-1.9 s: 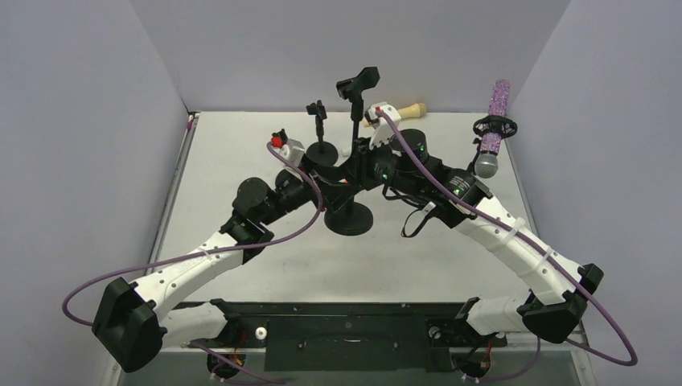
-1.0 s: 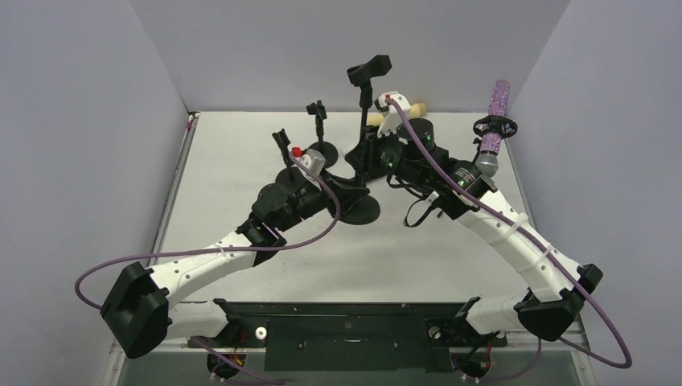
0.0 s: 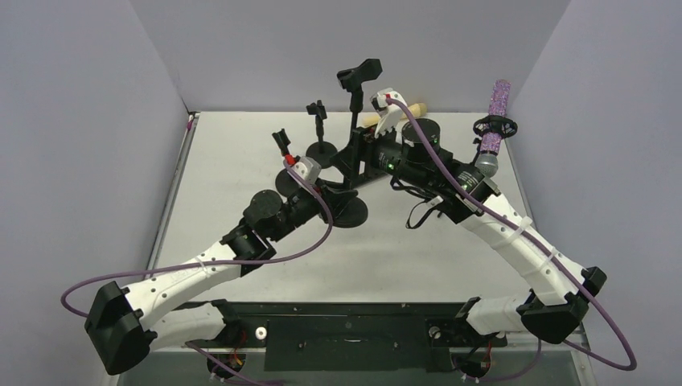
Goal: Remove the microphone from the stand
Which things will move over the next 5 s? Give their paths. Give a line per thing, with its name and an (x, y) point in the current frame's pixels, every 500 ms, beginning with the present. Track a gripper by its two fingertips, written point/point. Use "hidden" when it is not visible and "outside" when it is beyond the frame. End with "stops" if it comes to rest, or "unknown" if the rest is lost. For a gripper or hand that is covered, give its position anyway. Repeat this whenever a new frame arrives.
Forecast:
black round-base microphone stand: (354, 146) (351, 143) (350, 142) (348, 142) (350, 141) (351, 141) (351, 143) (346, 141) (346, 143) (354, 174) (356, 186)
robot's left gripper: (353, 187)/(355, 188) (350, 182)/(352, 183) (353, 185)/(355, 187) (362, 196)/(363, 198) (354, 185)/(355, 187) (352, 181)/(354, 183) (357, 186)/(359, 188) (356, 189)/(358, 191) (348, 178)/(350, 180) (346, 208)/(348, 210) (347, 211)/(349, 213)
robot's right gripper: (332, 158)/(346, 152) (339, 158)/(348, 156) (340, 161)/(345, 158) (330, 177)/(335, 163) (330, 168)/(347, 157) (338, 156)/(345, 154) (339, 160)/(344, 157) (330, 170)/(338, 157) (378, 141)/(395, 136) (405, 96)/(405, 96) (371, 114)/(371, 114)

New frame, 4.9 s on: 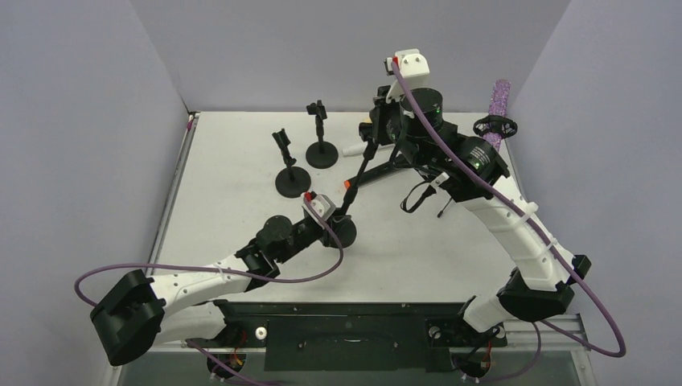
black round-base microphone stand: (356, 186) (357, 188) (356, 190) (348, 161) (345, 143) (348, 147) (349, 149) (344, 148) (338, 146) (342, 159) (345, 168)
robot's left gripper: (347, 211)/(349, 213) (349, 214)/(351, 216) (351, 210)/(353, 212) (348, 184)/(351, 186) (347, 182)/(350, 183) (349, 184)/(351, 186) (350, 187)/(352, 189) (350, 191)/(352, 193) (346, 190)/(347, 192) (344, 193)/(346, 195) (346, 196)/(348, 198)
robot's right gripper: (371, 113)/(371, 113) (368, 126)/(368, 126) (356, 142)/(356, 142) (350, 168)/(368, 165) (344, 165)/(363, 162) (336, 153)/(349, 150) (335, 156)/(341, 154) (331, 161)/(338, 155) (344, 161)/(353, 152) (350, 143)/(367, 134) (337, 148)/(349, 143)

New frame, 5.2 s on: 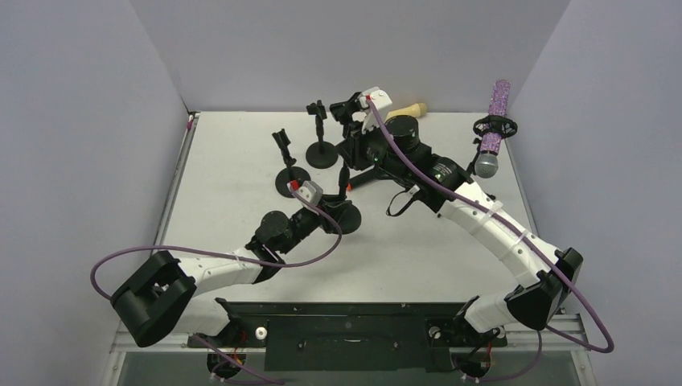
black round-base microphone stand: (345, 170) (354, 191) (349, 188) (344, 194) (344, 195) (344, 195) (345, 199) (345, 207) stops
robot's left gripper: (347, 197)/(349, 199) (336, 187)/(357, 201) (300, 179)/(326, 188) (295, 164)/(323, 167) (309, 149)/(337, 151) (314, 150)/(342, 152) (312, 149)/(340, 150) (307, 172)/(335, 174) (309, 173)/(336, 176) (295, 166)/(324, 168) (279, 171)/(308, 172)
robot's right gripper: (339, 147)/(341, 146) (344, 168)/(345, 167) (342, 166)/(343, 165) (333, 177)/(341, 173) (332, 180)/(346, 174) (334, 181)/(346, 176) (335, 188)/(348, 183) (348, 177)/(363, 173) (360, 175)/(376, 173) (374, 191)/(375, 192) (354, 214)/(356, 214)

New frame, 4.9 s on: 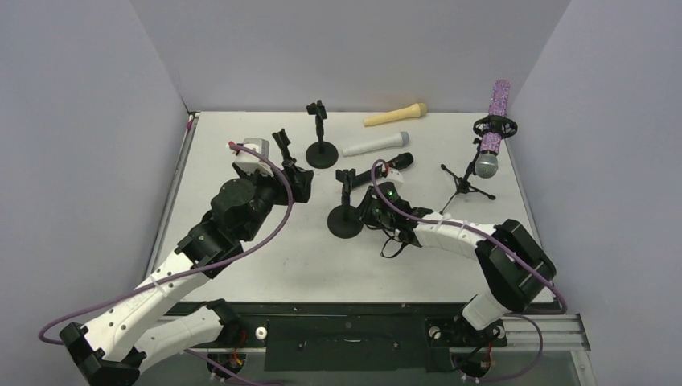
black round-base microphone stand: (345, 207) (337, 205) (329, 203) (327, 203) (327, 202) (327, 202) (328, 198) stops
robot's left gripper: (280, 168)/(310, 170) (273, 171)/(303, 171) (271, 170)/(300, 171) (274, 193)/(301, 193) (299, 229)/(325, 230) (310, 216)/(335, 214) (310, 200)/(332, 196) (309, 193)/(336, 191) (295, 197)/(324, 199) (294, 177)/(325, 186) (303, 180)/(333, 191)
robot's right gripper: (357, 211)/(359, 212) (346, 213)/(348, 214) (330, 197)/(331, 198) (331, 185)/(333, 186) (358, 155)/(362, 157) (386, 149)/(392, 152) (440, 141)/(451, 146) (456, 144)/(473, 151) (481, 130)/(508, 144) (514, 115)/(538, 134) (508, 110)/(532, 127)

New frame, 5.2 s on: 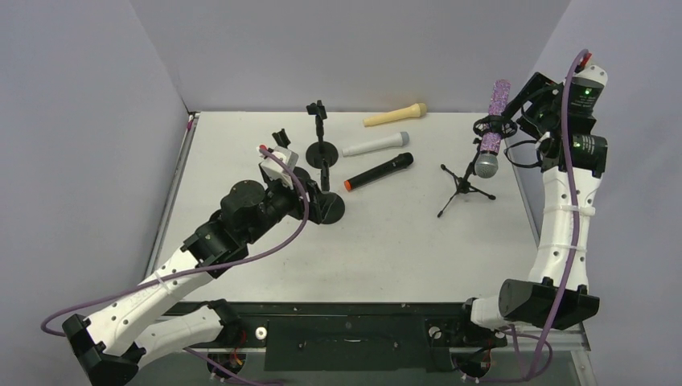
purple glitter microphone: (493, 129) (493, 129) (493, 129) (466, 138) (435, 150) (406, 160) (395, 159) stops
black tripod stand with shock mount: (475, 167) (475, 167) (475, 167) (450, 172) (423, 179) (404, 190) (395, 193) stops
robot's left gripper: (305, 180)/(334, 192) (311, 181)/(339, 194) (313, 180)/(341, 192) (315, 179)/(343, 191) (319, 178)/(346, 190) (326, 181)/(351, 194) (332, 178)/(354, 194) (346, 177)/(366, 197) (362, 182)/(383, 202) (370, 177)/(388, 192) (375, 177)/(385, 186)
robot's right gripper: (509, 106)/(533, 123) (503, 82)/(526, 95) (488, 95)/(499, 102) (484, 102)/(490, 109) (446, 115)/(452, 123) (423, 131)/(427, 140) (416, 132)/(420, 141) (413, 122)/(423, 143) (420, 128)/(436, 148) (399, 155)/(427, 159) (397, 162)/(414, 159)

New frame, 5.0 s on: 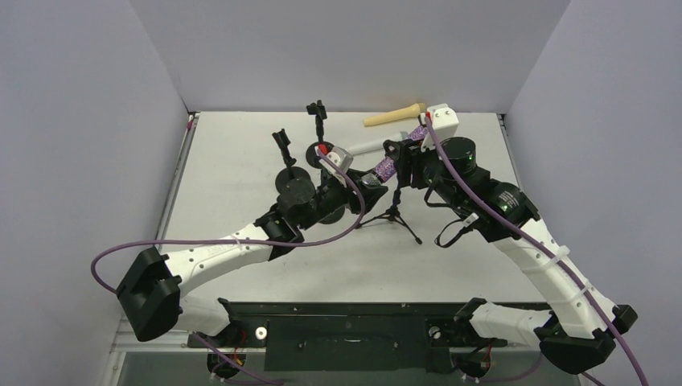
purple glitter microphone: (397, 157) (395, 158) (386, 163) (373, 171) (354, 189) (332, 211) (315, 229) (316, 229) (319, 228) (327, 226) (332, 224)
black tripod stand with shock mount: (395, 192) (396, 192) (397, 192) (397, 191) (396, 191) (395, 190) (392, 190) (387, 191) stops
robot's left gripper: (375, 177)/(385, 186) (373, 174)/(383, 183) (364, 178)/(373, 188) (352, 184)/(361, 194) (336, 191)/(346, 202) (326, 193)/(335, 205) (320, 193)/(329, 205) (321, 193)/(331, 205) (324, 190)/(334, 201) (330, 183)/(338, 193) (332, 177)/(339, 185)
robot's right gripper: (397, 162)/(414, 159) (406, 160)/(407, 159) (409, 158)/(411, 157) (411, 156)/(413, 155) (416, 153)/(418, 153) (416, 152)/(418, 151) (396, 156)/(398, 155) (383, 158)/(385, 157) (370, 162)/(398, 152) (369, 207)/(390, 187) (322, 244)/(336, 226)

